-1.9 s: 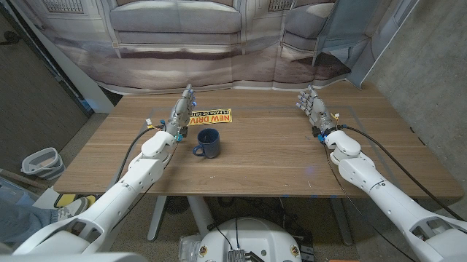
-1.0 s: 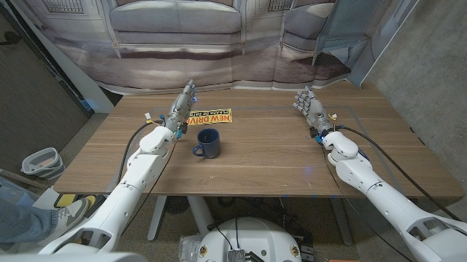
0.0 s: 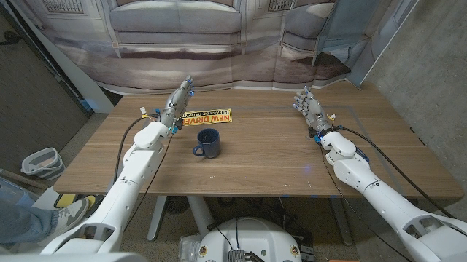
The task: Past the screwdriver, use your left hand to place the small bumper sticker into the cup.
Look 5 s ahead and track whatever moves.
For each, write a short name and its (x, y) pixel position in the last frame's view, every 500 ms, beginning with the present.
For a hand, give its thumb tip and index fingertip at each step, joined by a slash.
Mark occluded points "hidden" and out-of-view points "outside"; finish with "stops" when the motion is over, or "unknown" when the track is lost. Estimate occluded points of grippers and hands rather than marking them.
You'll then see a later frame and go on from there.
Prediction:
left robot hand: (190, 76)/(192, 81) (188, 77)/(190, 80) (188, 78)/(187, 78) (190, 79)/(186, 77) (192, 80)/(186, 77) (194, 83)/(187, 78) (196, 86)/(188, 81) (197, 88)/(189, 83) (198, 90)/(189, 84) stops

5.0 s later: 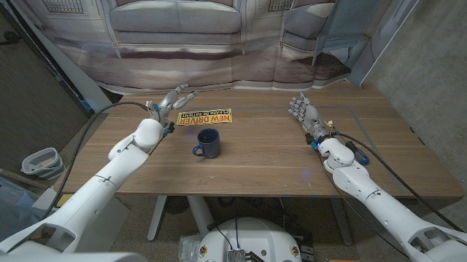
left robot hand: (197, 92)/(188, 85) (198, 95)/(188, 86) (201, 97)/(191, 87) (202, 100)/(194, 89) (203, 102)/(195, 90) (204, 103)/(195, 91) (205, 105)/(196, 92) (206, 107)/(197, 94) (208, 108)/(199, 97) (210, 110)/(202, 99) (212, 112)/(204, 102)

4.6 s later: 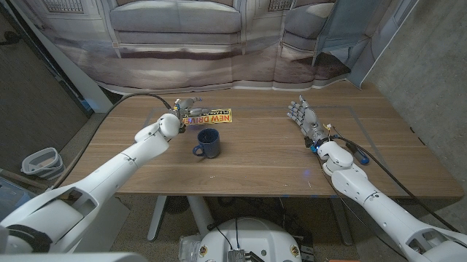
left robot hand: (211, 111)/(202, 100) (212, 112)/(204, 102) (213, 114)/(206, 104) (213, 115)/(207, 106) (212, 116)/(208, 108) (210, 118)/(207, 109) (208, 119)/(207, 109) (206, 119)/(205, 108) (203, 119)/(203, 108) (202, 117)/(203, 107) (200, 115)/(201, 105)

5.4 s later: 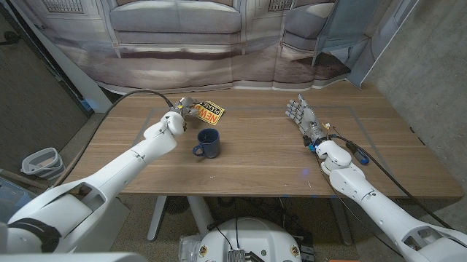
yellow bumper sticker: (202, 110) (202, 108) (200, 107) (198, 106) (196, 105) (194, 104) (194, 102) (194, 100) (195, 98) (197, 96) (200, 95)
left robot hand: (198, 112)/(201, 103) (197, 110)/(201, 100) (196, 109)/(199, 99) (194, 109)/(197, 98) (192, 108)/(195, 98) (191, 107)/(195, 96) (190, 106)/(195, 94) (190, 104)/(195, 92) (190, 102)/(195, 90) (192, 100)/(197, 88) (195, 99)/(200, 87)

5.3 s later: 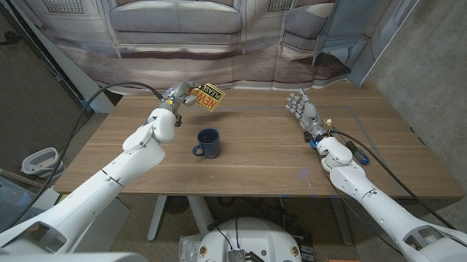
yellow bumper sticker: (201, 95) (205, 96) (209, 97) (212, 98) (214, 99) (216, 101) (216, 102) (216, 104) (219, 106) (220, 108) (220, 110)
left robot hand: (196, 98)/(202, 87) (199, 99)/(205, 87) (202, 100)/(208, 88) (204, 102)/(211, 89) (206, 103)/(213, 90) (207, 104)/(215, 91) (206, 105)/(215, 92) (206, 107)/(215, 94) (208, 108)/(217, 96) stops

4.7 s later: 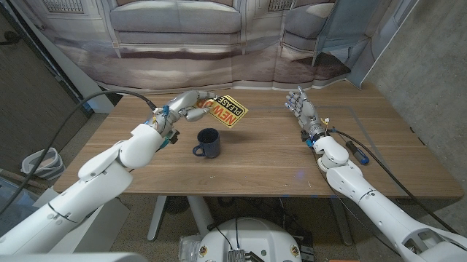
yellow bumper sticker: (220, 108) (220, 112) (218, 115) (215, 117) (213, 119) (210, 120) (207, 121) (207, 123) (206, 126) stops
left robot hand: (209, 110)/(218, 98) (209, 113)/(218, 100) (208, 116)/(216, 103) (205, 119)/(214, 106) (203, 121)/(212, 108) (201, 122)/(209, 109) (198, 123)/(206, 109) (197, 125)/(205, 112) (198, 128)/(205, 115) (199, 129)/(207, 115) (203, 130)/(208, 116)

